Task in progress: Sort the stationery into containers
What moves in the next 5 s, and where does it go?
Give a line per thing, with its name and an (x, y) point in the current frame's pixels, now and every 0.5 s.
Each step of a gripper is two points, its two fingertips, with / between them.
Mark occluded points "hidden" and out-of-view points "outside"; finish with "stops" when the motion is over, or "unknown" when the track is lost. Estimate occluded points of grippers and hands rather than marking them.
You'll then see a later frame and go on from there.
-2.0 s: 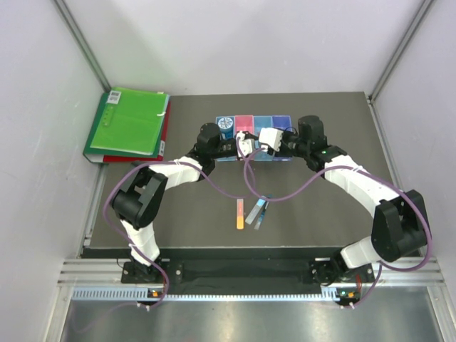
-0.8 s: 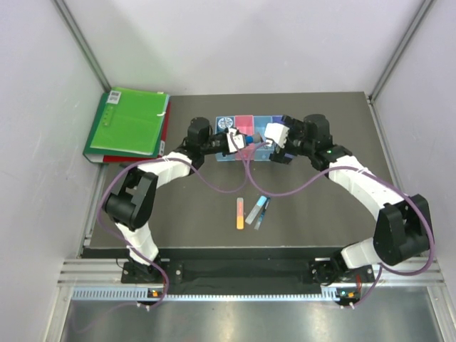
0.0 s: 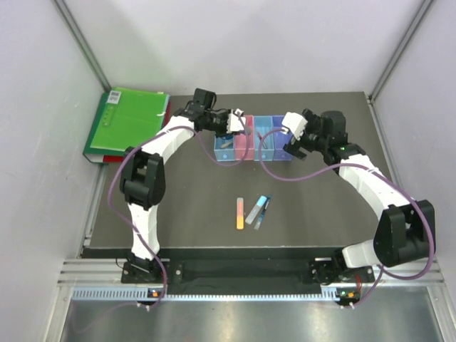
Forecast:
robot's left gripper: (240, 127)/(240, 134) (237, 132)/(235, 139) (238, 131)/(236, 137) (244, 131)/(242, 137) (246, 131)/(243, 137) (250, 136)/(247, 142) (254, 132)/(248, 145) (254, 132)/(248, 145) (251, 130)/(244, 142) (249, 127)/(245, 140) (251, 114)/(251, 130)
robot's right gripper: (291, 146)/(304, 123) (293, 146)/(306, 123) (294, 146)/(307, 124) (294, 146)/(308, 123) (295, 145)/(308, 123) (295, 148)/(309, 125) (295, 146)/(309, 124) (295, 146)/(309, 124) (295, 146)/(309, 124) (295, 146)/(309, 124) (293, 156)/(304, 132)

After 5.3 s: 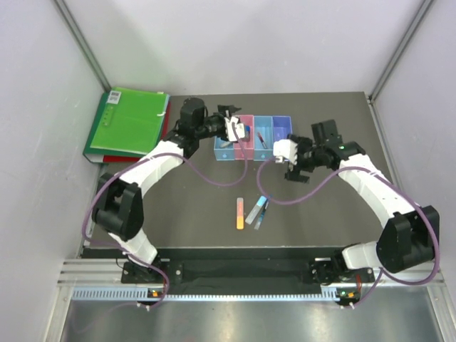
blue pen: (263, 212) (263, 212) (263, 212) (263, 212) (264, 212) (266, 212) (267, 211) (271, 180) (266, 135) (259, 122) (261, 126)
robot's left gripper: (241, 109)/(244, 127) (227, 116)/(232, 132) (223, 115)/(229, 131) (222, 115)/(228, 132) (219, 115)/(226, 131) (216, 111)/(223, 127) (216, 110)/(223, 126) (210, 102)/(219, 117) (200, 99)/(211, 113) stops
robot's right gripper: (290, 177)/(291, 151) (280, 200)/(272, 178) (276, 207)/(266, 189) (273, 206)/(264, 192) (272, 205)/(266, 199) (271, 204)/(271, 203) (279, 205)/(278, 205) (283, 190)/(282, 189) (271, 151)/(271, 150) (263, 127)/(264, 127) (266, 141)/(266, 141)

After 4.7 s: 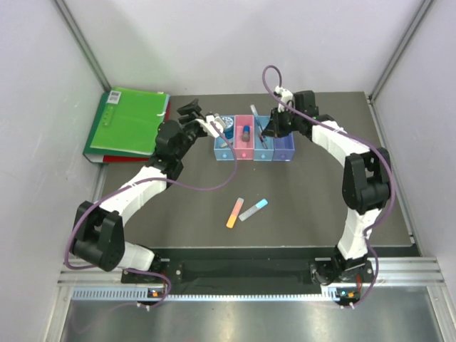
blue pen: (259, 122) (263, 130) (261, 133) (260, 140) stops
blue highlighter: (253, 210) (253, 210) (253, 210) (253, 210) (253, 210) (253, 210) (253, 210) (254, 208) (254, 206) (257, 187) (266, 155)
orange highlighter: (235, 213) (235, 213) (235, 213) (235, 213) (235, 213) (235, 213) (235, 213) (230, 211) (225, 208) stops
robot's left gripper: (198, 100)/(209, 113) (198, 101)/(209, 114) (198, 101)/(209, 114) (201, 103)/(211, 117) (203, 122)/(211, 138) (180, 113)/(197, 128) (168, 111)/(190, 125) (165, 110)/(188, 125) (165, 106)/(188, 120) (170, 105)/(192, 119) (174, 102)/(195, 116)
robot's right gripper: (263, 134)/(263, 134) (267, 140)/(268, 140) (266, 140)/(268, 140) (263, 139)/(269, 138) (262, 147)/(271, 126) (280, 198)/(272, 175) (270, 212)/(257, 192) (265, 212)/(257, 199) (258, 205)/(257, 204) (262, 176)/(262, 174) (277, 142)/(279, 140)

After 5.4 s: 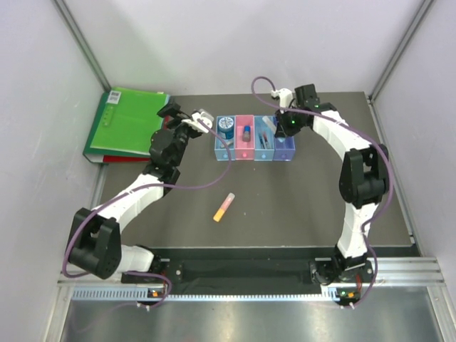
blue highlighter: (274, 129) (281, 127) (280, 131) (280, 140) stops
robot's left gripper: (175, 97)/(196, 111) (177, 92)/(197, 107) (184, 98)/(202, 114) (186, 104)/(204, 121) (199, 128)/(212, 149) (214, 167)/(229, 182) (212, 201)/(228, 213) (221, 200)/(235, 206) (224, 201)/(234, 206) (231, 197)/(236, 200) (232, 196)/(237, 199)
robot's right gripper: (278, 135)/(280, 134) (284, 133)/(286, 132) (281, 141)/(283, 140) (276, 144)/(282, 142) (280, 115)/(288, 111) (286, 91)/(296, 83) (285, 100)/(295, 92) (286, 99)/(297, 91) (287, 97)/(298, 89) (291, 92)/(303, 85) (294, 91)/(306, 84)

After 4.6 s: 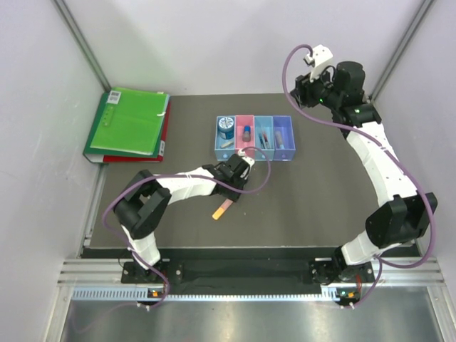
orange highlighter: (224, 207) (224, 207) (223, 198) (237, 173) (261, 145) (270, 127) (282, 125) (282, 130) (281, 134) (278, 138) (277, 140)
robot's left gripper: (230, 196)/(236, 200) (232, 195)/(237, 198) (228, 190)/(233, 194) (245, 157)/(250, 160) (270, 134)/(275, 136) (274, 110)/(280, 111) (283, 107)/(288, 107) (282, 114)/(287, 114) (280, 120)/(284, 120) (275, 120)/(289, 123) (263, 109)/(281, 117)
robot's right gripper: (292, 92)/(304, 84) (294, 93)/(307, 86) (295, 107)/(308, 101) (308, 104)/(321, 99) (349, 100)/(364, 100) (354, 100)/(369, 100) (354, 99)/(369, 100) (354, 100)/(368, 100) (353, 100)/(367, 100) (352, 100)/(366, 100) (341, 97)/(362, 96)

